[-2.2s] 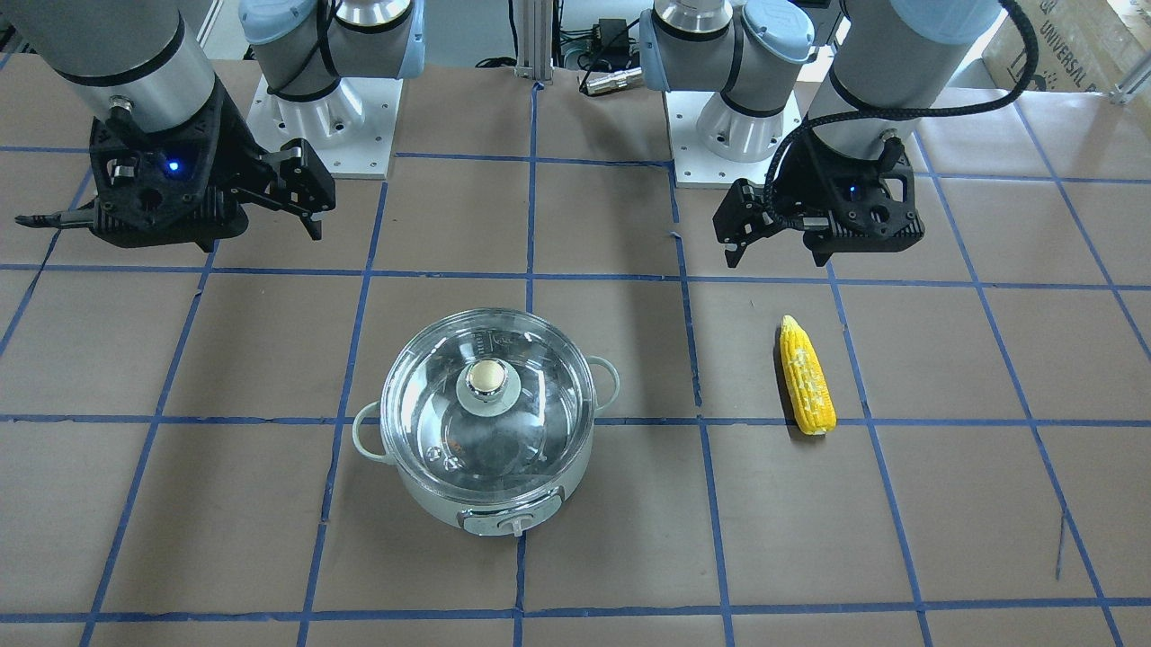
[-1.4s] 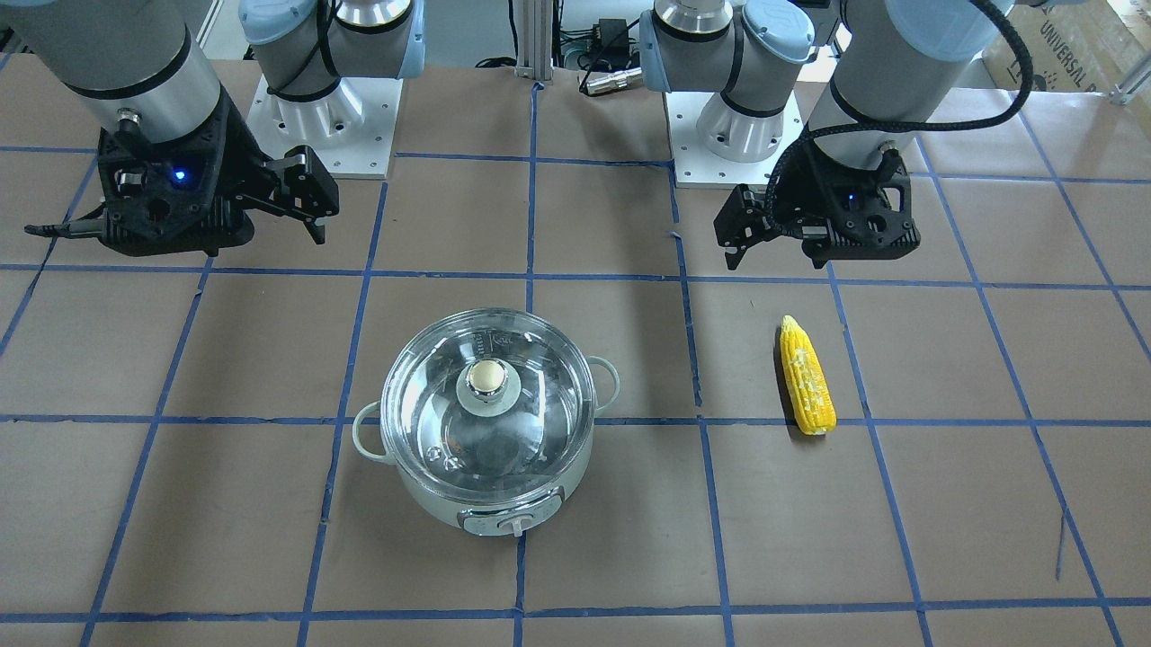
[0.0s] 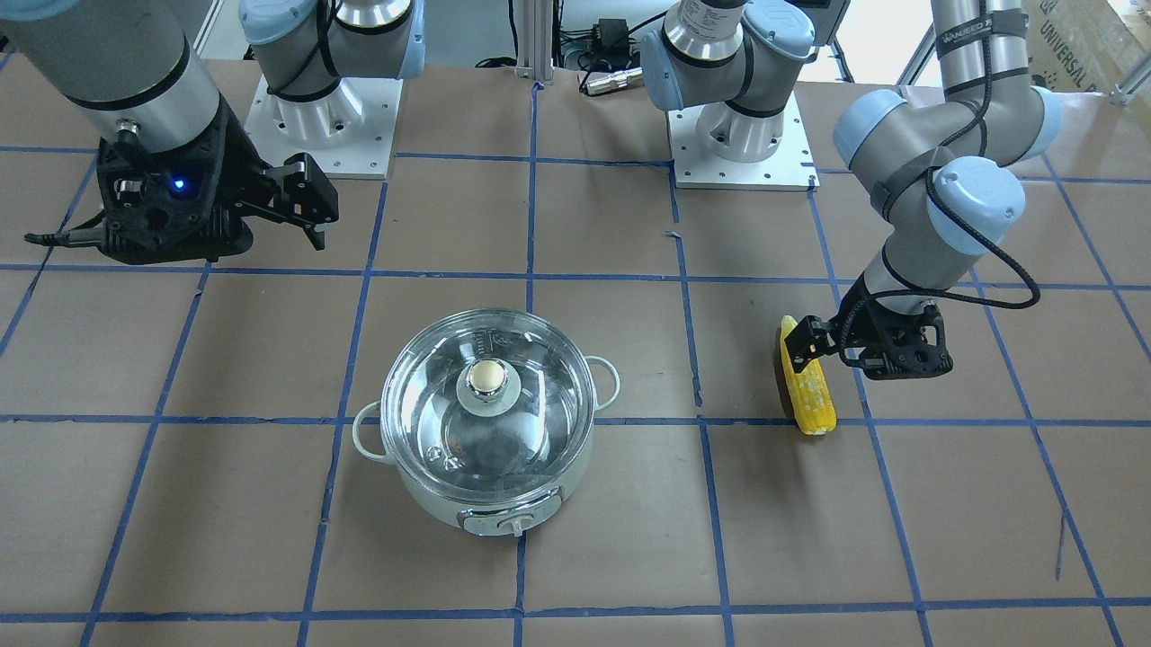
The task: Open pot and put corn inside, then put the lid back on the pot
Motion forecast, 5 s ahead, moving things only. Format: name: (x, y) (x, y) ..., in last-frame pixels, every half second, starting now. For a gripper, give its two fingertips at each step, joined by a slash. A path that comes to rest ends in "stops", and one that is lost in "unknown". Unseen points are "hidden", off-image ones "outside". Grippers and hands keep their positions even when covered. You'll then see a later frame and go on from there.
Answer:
yellow corn cob: (806, 376) (806, 376) (806, 376) (806, 376) (806, 376) (807, 378) (817, 353) (818, 323) (798, 301) (778, 279) (746, 265)
glass pot lid with knob: (487, 403) (487, 403) (487, 403) (487, 403) (487, 403) (487, 403) (487, 403) (486, 402) (483, 401) (480, 400) (411, 413)
robot's left gripper: (860, 364)/(798, 367) (843, 376)/(784, 380) (842, 387)/(783, 390) (841, 388)/(782, 392) (840, 396)/(785, 399) (823, 402)/(800, 404) (829, 395)/(816, 396) (837, 342)/(826, 343) (792, 300)/(779, 301) (778, 298)/(765, 298) (767, 297)/(754, 299)
robot's right gripper: (320, 246)/(223, 258) (321, 250)/(225, 262) (327, 260)/(232, 271) (350, 284)/(256, 296) (433, 313)/(345, 327) (512, 317)/(428, 331) (556, 344)/(476, 354) (524, 390)/(446, 399) (512, 379)/(463, 385) (510, 374)/(467, 379) (439, 373)/(389, 377)

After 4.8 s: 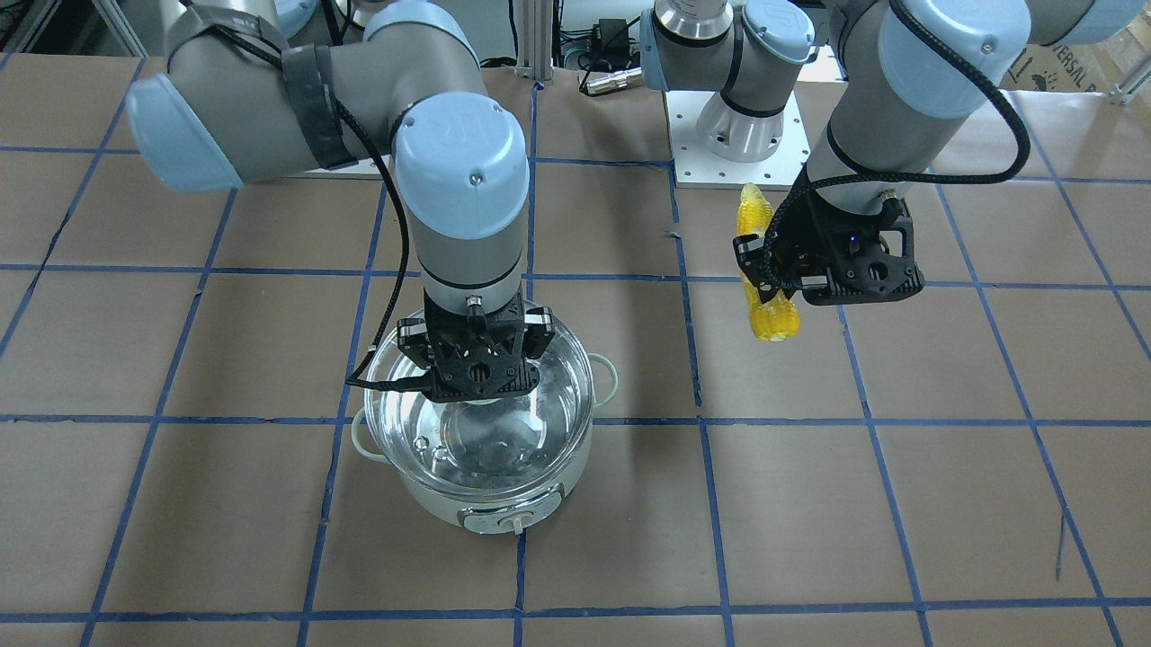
yellow corn cob: (764, 264) (704, 267) (628, 319) (550, 377) (502, 413) (497, 418) stops
glass pot lid with knob: (478, 399) (257, 444) (194, 471) (149, 496) (122, 510) (122, 510) (122, 510) (132, 507) (181, 495) (344, 453) (473, 429)
robot's left gripper: (774, 297)/(762, 299) (726, 300)/(713, 303) (614, 328)/(601, 331) (525, 381)/(512, 384) (508, 417)/(495, 420) (505, 435)/(492, 438) (522, 446)/(470, 457) (557, 445)/(476, 455) (653, 438)/(568, 438) (796, 371)/(708, 378) (849, 309)/(768, 318)
robot's right gripper: (483, 364)/(436, 369) (277, 419)/(224, 426) (163, 471)/(112, 479) (140, 491)/(91, 500) (139, 494)/(89, 503) (139, 495)/(89, 504) (139, 494)/(90, 504) (142, 493)/(93, 503) (187, 479)/(135, 490) (365, 426)/(313, 434) (519, 391)/(471, 399)

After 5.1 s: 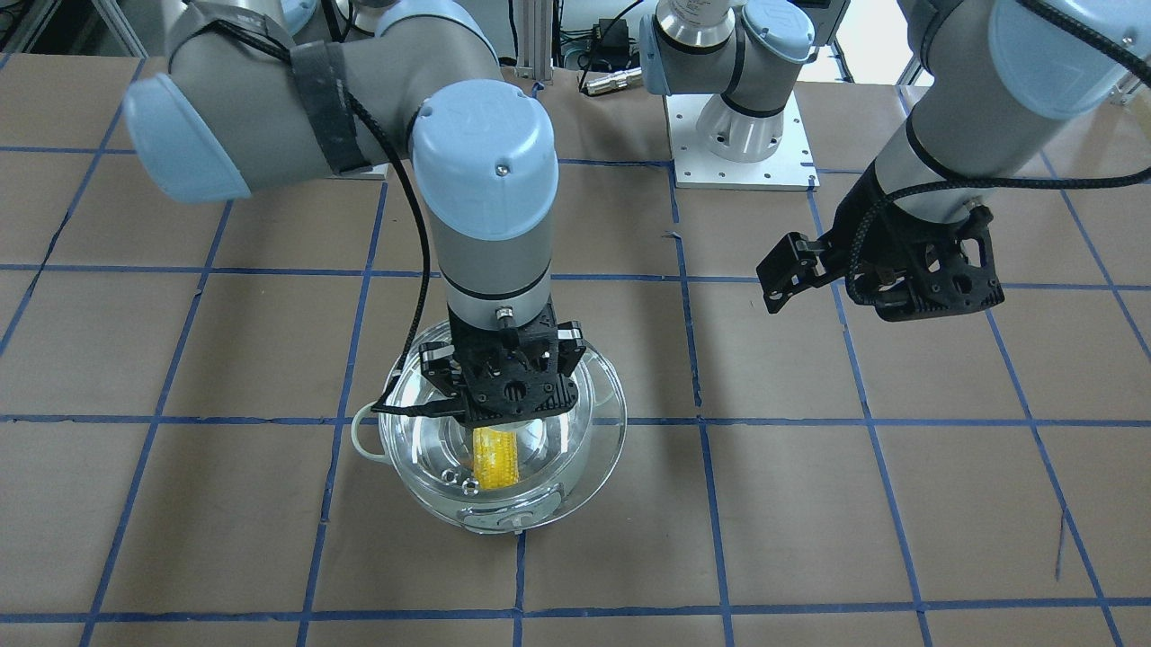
glass pot lid with knob: (504, 424) (499, 417) (493, 410) stops
robot's left gripper: (851, 299)/(771, 308) (859, 297)/(783, 309) (836, 288)/(762, 300) (822, 272)/(750, 283) (804, 271)/(729, 278) stops
robot's right gripper: (535, 391)/(489, 399) (535, 391)/(494, 399) (525, 379)/(483, 387) (510, 378)/(468, 386) (515, 376)/(473, 384) (513, 380)/(471, 388) (511, 383)/(469, 390) (511, 383)/(469, 391) (520, 382)/(454, 393) (415, 384)/(326, 397) (286, 289)/(189, 303)

